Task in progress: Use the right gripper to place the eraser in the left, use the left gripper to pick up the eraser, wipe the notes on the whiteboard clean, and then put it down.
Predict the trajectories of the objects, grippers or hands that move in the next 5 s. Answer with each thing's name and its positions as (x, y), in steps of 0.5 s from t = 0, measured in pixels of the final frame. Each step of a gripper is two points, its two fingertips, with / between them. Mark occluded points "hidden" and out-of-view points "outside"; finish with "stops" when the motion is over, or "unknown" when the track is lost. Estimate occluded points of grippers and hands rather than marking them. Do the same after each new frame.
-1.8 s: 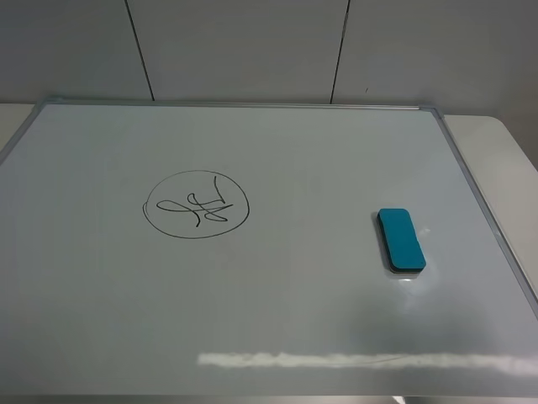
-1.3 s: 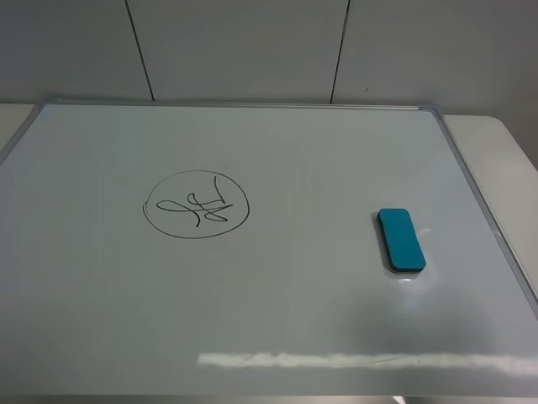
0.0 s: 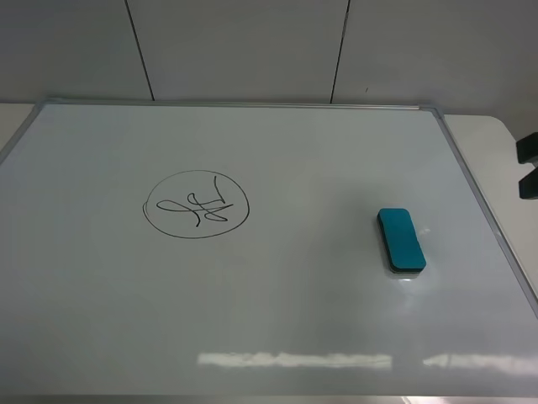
teal whiteboard eraser: (402, 240) (402, 240) (402, 240) (402, 240) (382, 241) (309, 246) (210, 253) (127, 256) (91, 252) stops
right gripper: (521, 198)/(519, 162) (473, 213)/(472, 182) (425, 228)/(425, 202) (403, 240)/(407, 218) (382, 246)/(388, 226) (306, 250)/(318, 234) (201, 254)/(222, 244) (115, 255)/(142, 250) (77, 252)/(107, 249) (74, 251)/(106, 245) (81, 229)/(125, 210)

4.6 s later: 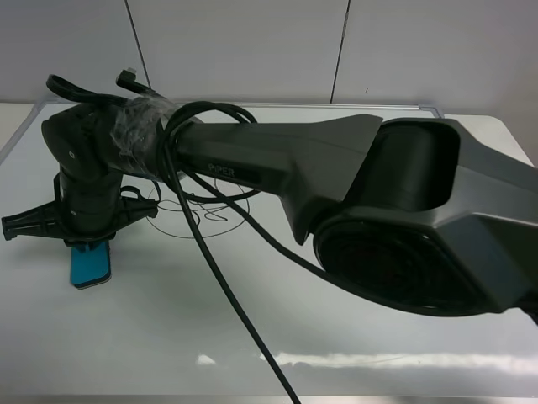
right gripper: (73, 248)/(106, 242) (84, 221)/(132, 197) (95, 194)/(158, 153) outside outside outside outside outside outside outside outside

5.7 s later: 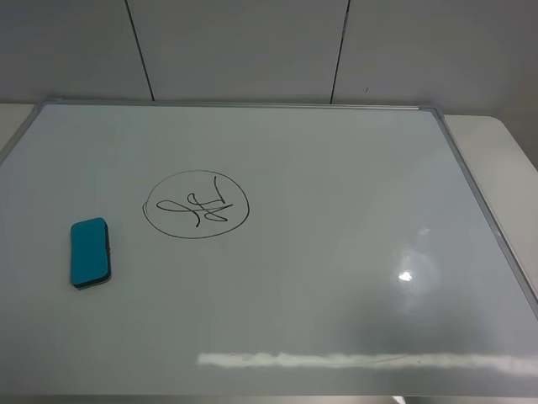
left gripper: outside outside outside outside outside (38, 251)/(117, 239) (37, 255)/(114, 242) (45, 260)/(119, 247) (50, 262)/(122, 250) (50, 254)/(123, 243) (70, 249)/(105, 244)

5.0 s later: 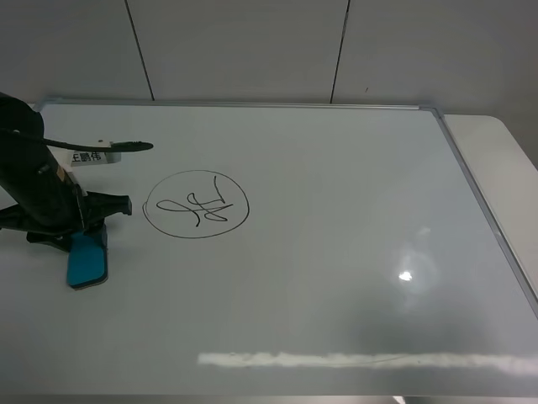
teal whiteboard eraser: (88, 253) (83, 230) (144, 228) (211, 234) (188, 219) (148, 199) (173, 208) (197, 223) (166, 226) (141, 222) (217, 237)
left gripper: (71, 249)/(103, 244) (68, 223)/(99, 224) (131, 218)/(160, 225) (200, 221)/(227, 233) (178, 207)/(204, 218) (137, 190)/(163, 198) (162, 197)/(189, 207) (186, 212)/(213, 223) (155, 214)/(182, 225) (130, 212)/(157, 220) (206, 225)/(234, 237)

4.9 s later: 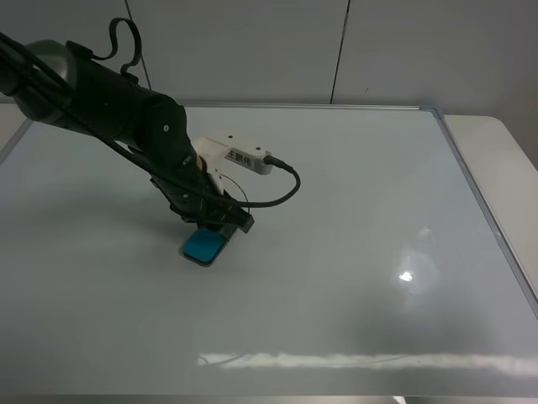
teal whiteboard eraser: (211, 237) (248, 236) (201, 191) (177, 182) (202, 186) (227, 191) (207, 177) (162, 166) (106, 184) (64, 211) (53, 218)
left gripper: (199, 226)/(228, 237) (238, 222)/(264, 236) (190, 181)/(215, 189) (166, 172)/(191, 180) (192, 177)/(216, 185) (217, 182)/(241, 190) (196, 170)/(220, 178) (151, 159)/(175, 167) (94, 177)/(122, 183) (50, 204)/(80, 208) (39, 211)/(69, 215)

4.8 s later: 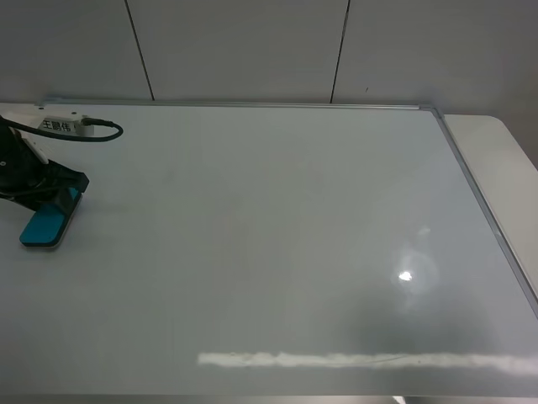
left gripper: (38, 210)/(68, 214) (41, 213)/(71, 217) (28, 216)/(86, 222) (23, 218)/(90, 224) (0, 167)/(70, 169) outside outside outside outside outside outside

